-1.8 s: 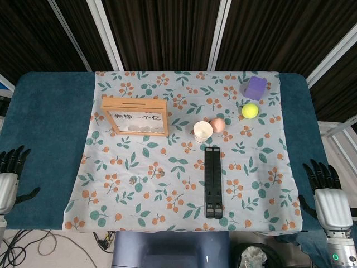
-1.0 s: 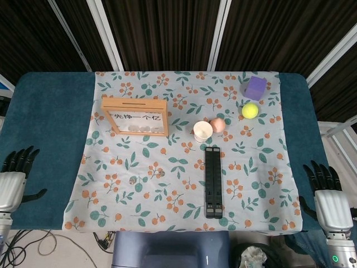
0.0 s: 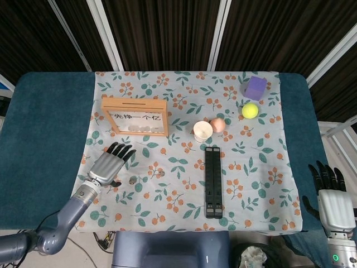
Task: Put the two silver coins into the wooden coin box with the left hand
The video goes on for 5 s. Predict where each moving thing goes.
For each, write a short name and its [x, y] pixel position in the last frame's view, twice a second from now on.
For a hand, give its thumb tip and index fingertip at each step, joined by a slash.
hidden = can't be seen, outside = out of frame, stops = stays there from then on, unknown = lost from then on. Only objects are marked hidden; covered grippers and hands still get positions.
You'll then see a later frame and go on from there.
silver coin: [132, 181] [132, 181] [132, 181] [132, 181] [132, 181] [132, 181] [132, 181] hidden hidden hidden [127, 173]
left robot hand: [120, 183]/[136, 150] [131, 182]/[146, 151] [132, 184]/[147, 154] [132, 184]/[147, 155] [132, 184]/[146, 156] [132, 184]/[146, 156] [133, 182]/[144, 160] [133, 182]/[141, 167] [134, 182]/[140, 169] [134, 181]/[140, 170] [131, 177]/[133, 171]

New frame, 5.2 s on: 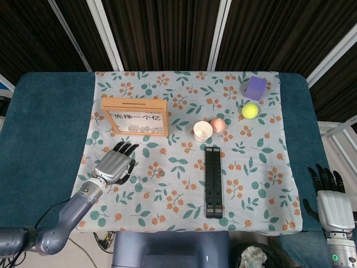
silver coin: [127, 173] [105, 134] [110, 103] [122, 97] [130, 96] [130, 98] [132, 100] [133, 101] [134, 102] [134, 102] hidden
left robot hand: [128, 175]/[129, 171] [107, 136]/[106, 133] [113, 105]/[112, 102] [125, 98]/[125, 96] [132, 97]/[132, 95] [134, 99]/[133, 97] [136, 101]/[135, 99] [136, 102]/[136, 100] [137, 103]/[137, 100] [138, 102]/[137, 100] [139, 101]/[139, 98]
right robot hand: [304, 199]/[308, 167] [306, 198]/[311, 167] [311, 198]/[318, 166] [312, 197]/[321, 165] [313, 197]/[322, 165] stops

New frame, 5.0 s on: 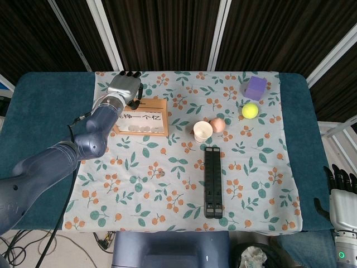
left robot hand: [139, 101]/[139, 98] [144, 104]/[147, 92] [165, 113]/[171, 96] [148, 140]/[152, 121] [150, 163]/[154, 148] [151, 170]/[156, 155] [155, 174]/[161, 156] [158, 176]/[164, 157] [159, 175]/[166, 156] [160, 176]/[167, 159] [160, 176]/[168, 160]

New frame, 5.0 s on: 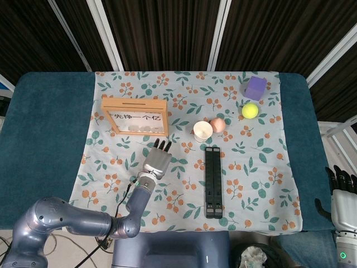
left robot hand: [160, 176]/[168, 160] [160, 176]/[168, 160] [160, 176]/[167, 161] [160, 176]/[167, 162] [160, 176]/[167, 163] [161, 176]/[166, 166] [161, 176]/[164, 170] [163, 175]/[165, 170] [168, 166]/[171, 163] [171, 145]/[173, 142] [167, 115]/[167, 112]

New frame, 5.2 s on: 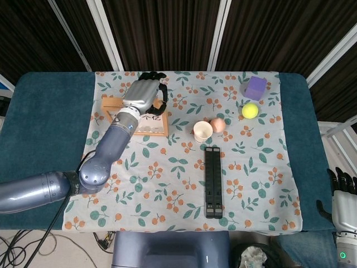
silver coin: [162, 102] [142, 95] [133, 97] [132, 100] [133, 100] [133, 100] [134, 101] [134, 101] [134, 102] [134, 102] hidden
left robot hand: [165, 103]/[165, 100] [145, 96]/[145, 94] [136, 99]/[137, 96] [135, 102]/[135, 99] [136, 102]/[136, 99] [136, 102]/[137, 99] [136, 102]/[137, 100] stops

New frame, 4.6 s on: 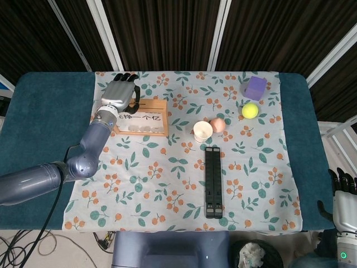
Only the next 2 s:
left robot hand: [138, 104]/[137, 101] [138, 104]/[138, 102] [140, 101]/[141, 96] [114, 105]/[118, 94] [64, 149]/[67, 130]
right robot hand: [319, 201]/[329, 169] [319, 201]/[330, 170] [319, 201]/[330, 170] [318, 200]/[328, 169] [309, 195]/[315, 163]

